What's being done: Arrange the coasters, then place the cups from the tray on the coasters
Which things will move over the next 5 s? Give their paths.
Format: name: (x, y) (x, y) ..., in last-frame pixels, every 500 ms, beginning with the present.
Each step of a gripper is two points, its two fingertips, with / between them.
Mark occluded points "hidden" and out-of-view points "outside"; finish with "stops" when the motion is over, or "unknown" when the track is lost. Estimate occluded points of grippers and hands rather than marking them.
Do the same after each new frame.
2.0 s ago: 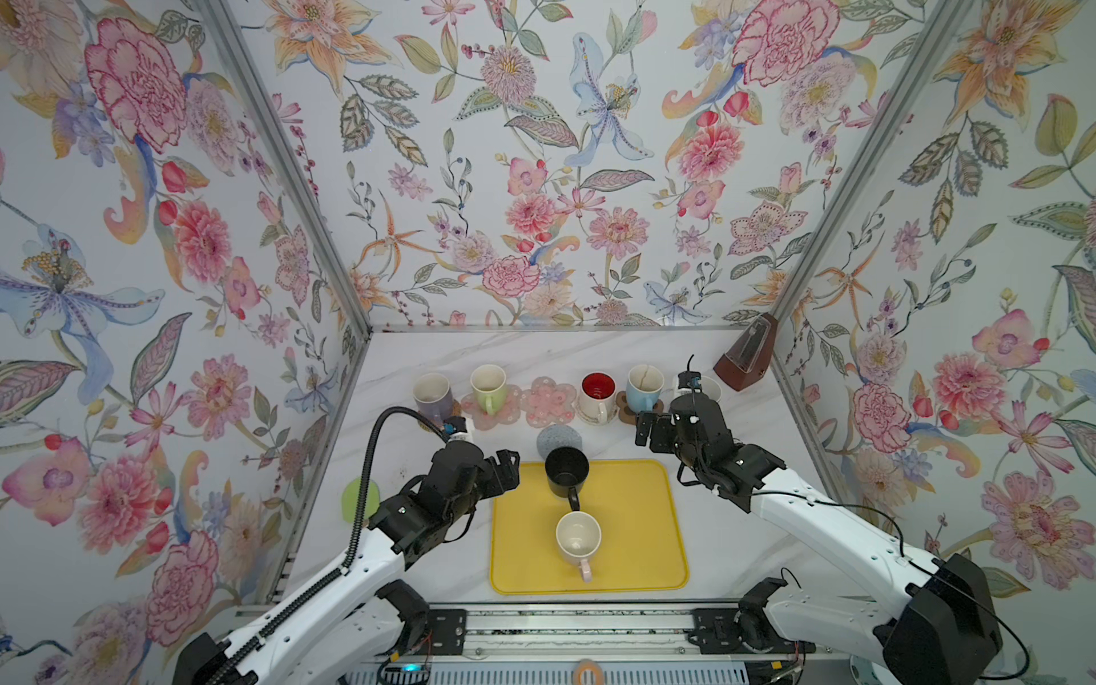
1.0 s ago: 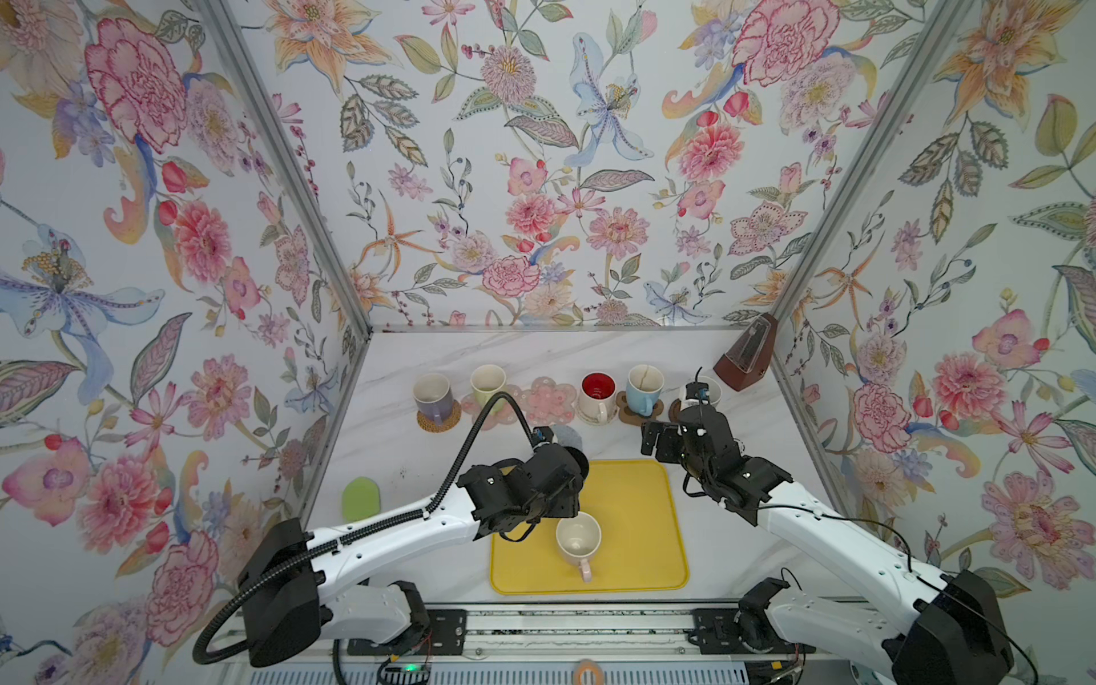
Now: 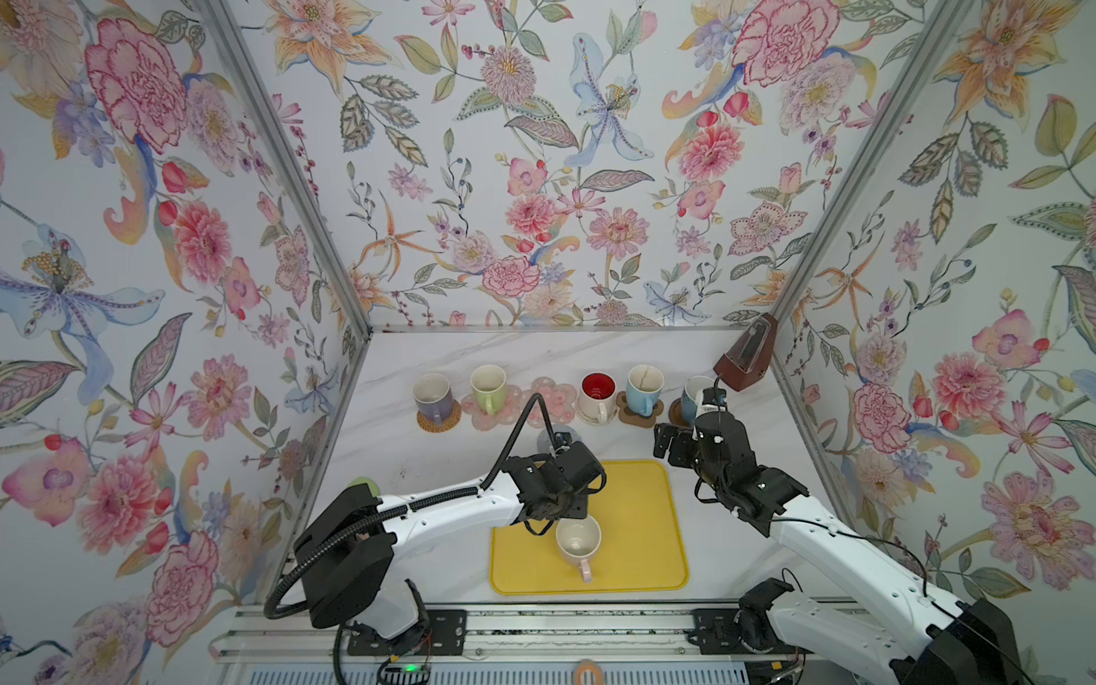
left gripper: (565, 485)/(587, 488) (569, 486)/(582, 490) (567, 478)/(579, 481) (564, 471)/(576, 474) (558, 446)/(570, 450) (548, 408)/(560, 411) (550, 400)/(561, 404) (548, 401)/(559, 404) (544, 403)/(556, 407) stops

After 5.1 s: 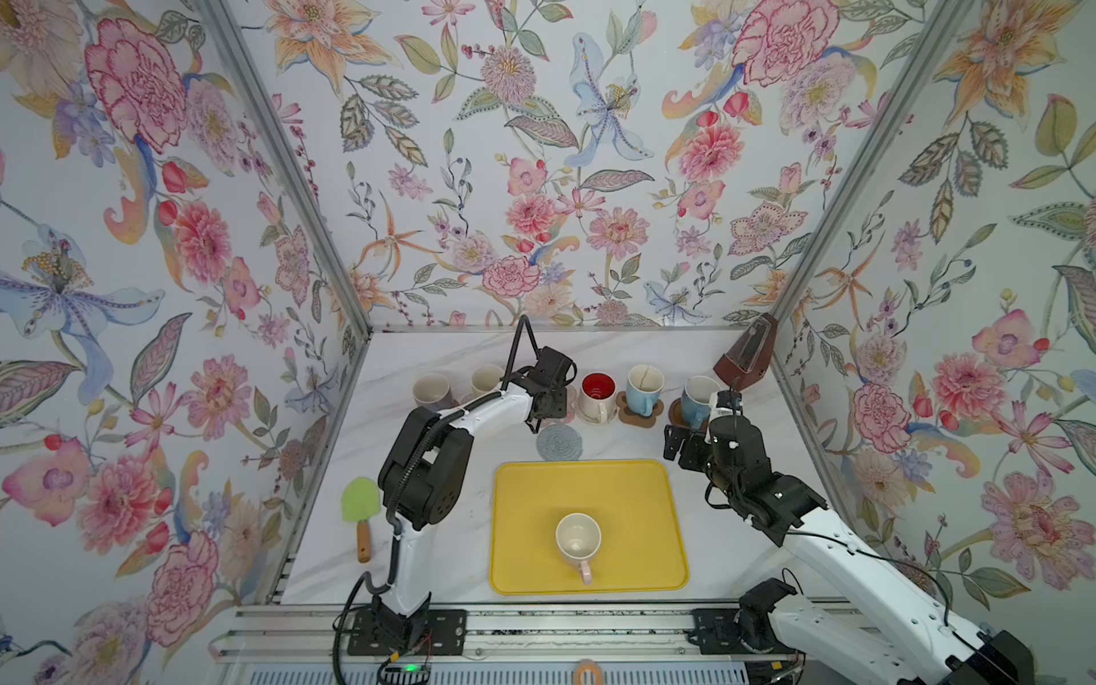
round grey coaster: (560, 444) (560, 444) (560, 444) (560, 444) (560, 444) (560, 444) (556, 444) (538, 445) (502, 450) (472, 453) (451, 453)
left gripper: (538, 406)/(558, 409) (534, 387)/(560, 394) (486, 435)/(512, 442) (532, 439)/(555, 445) (551, 439)/(572, 445) (557, 445)/(576, 450) (555, 451)/(567, 454) (536, 452)/(548, 455) (503, 456)/(515, 460) (474, 460)/(486, 463) (454, 460)/(467, 463)

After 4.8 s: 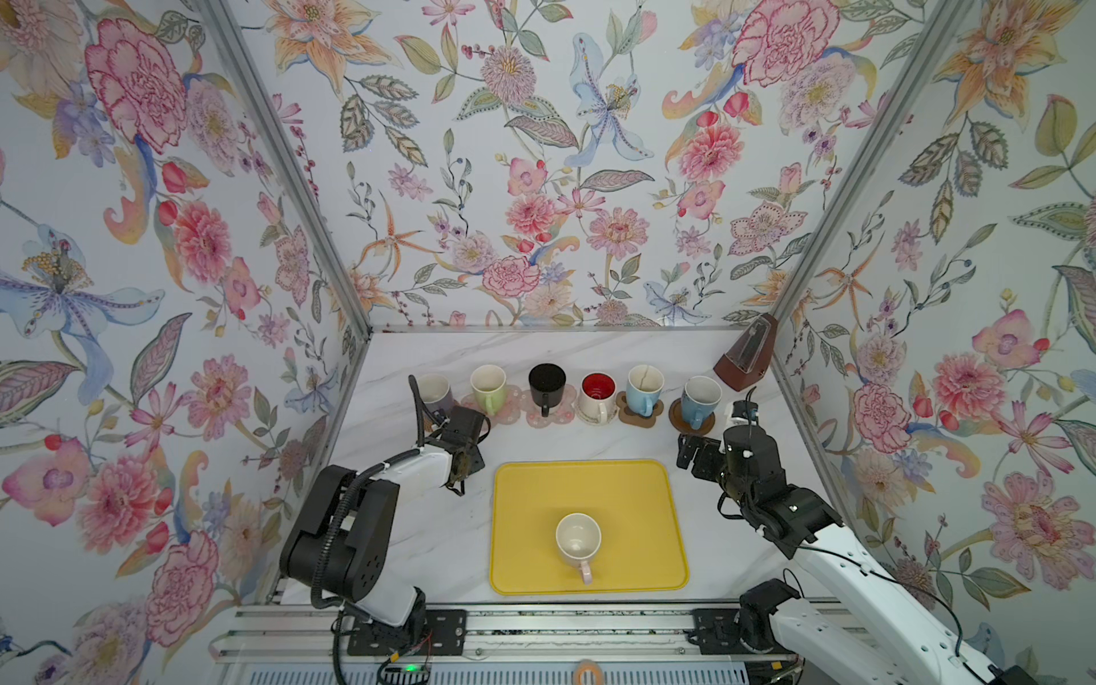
round grey coaster: (461, 454) (437, 452) (408, 447) (392, 436) (390, 431) (391, 429) hidden (392, 426) stops
left gripper: (464, 461)/(476, 464) (440, 459)/(452, 462) (413, 452)/(425, 456) (394, 441)/(406, 444) (388, 428)/(405, 430) (385, 415)/(407, 415) (394, 402)/(424, 403) (473, 468)/(500, 479) (549, 545)/(573, 557) (584, 586)/(610, 591) (584, 581)/(611, 584)

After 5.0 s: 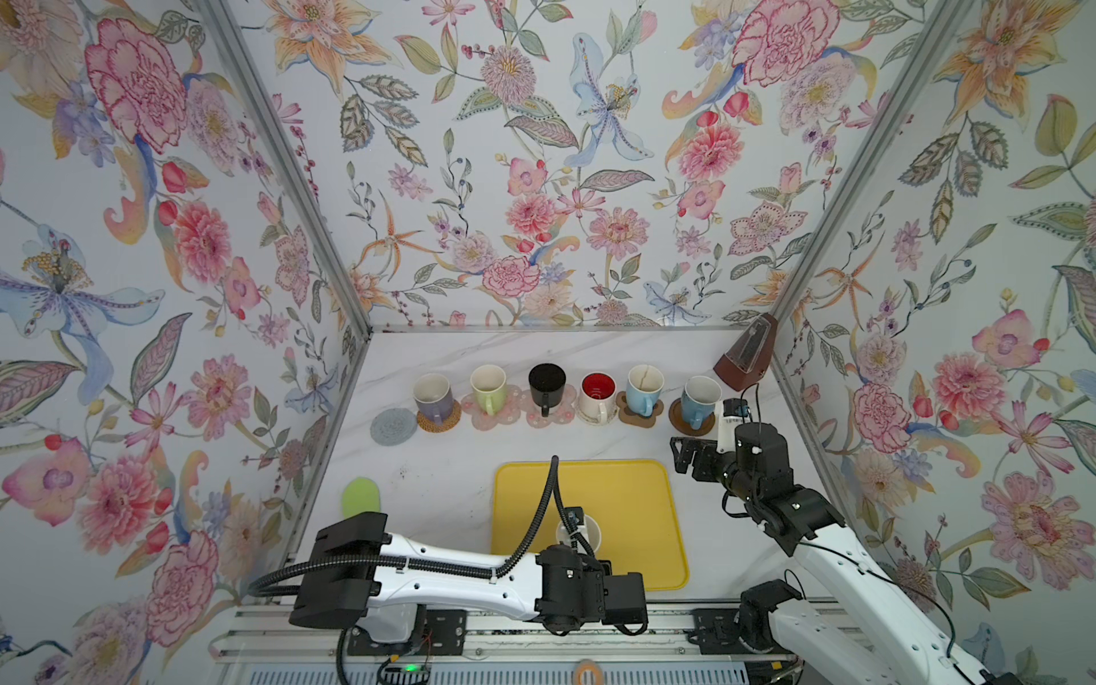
pale pink mug with cream interior: (579, 539) (579, 539) (573, 535) (559, 527) (503, 486) (440, 444) hidden hidden hidden hidden hidden
left gripper: (584, 581)/(611, 584) (581, 574)/(596, 575) (577, 568)/(590, 569) (565, 559)/(577, 561) (511, 514)/(523, 515) (450, 469)/(462, 471) (417, 449)/(429, 449) (396, 434)/(408, 432) stops

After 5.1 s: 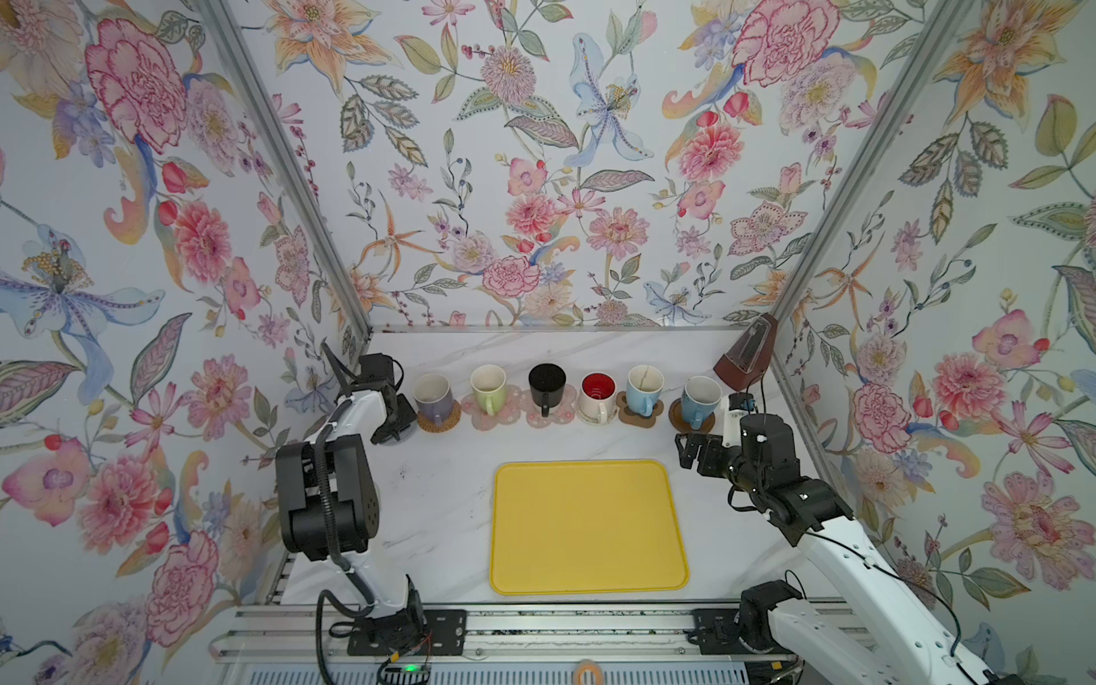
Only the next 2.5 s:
left gripper: (391, 433)/(406, 430) (379, 416)/(407, 415) (367, 385)/(402, 392) (337, 428)/(397, 428) (351, 445)/(404, 442) (372, 439)/(420, 437)
right gripper: (676, 435)/(682, 466) (684, 432)/(686, 462) (697, 426)/(694, 456) (712, 435)/(747, 435) (716, 430)/(759, 430) (716, 423)/(761, 425)

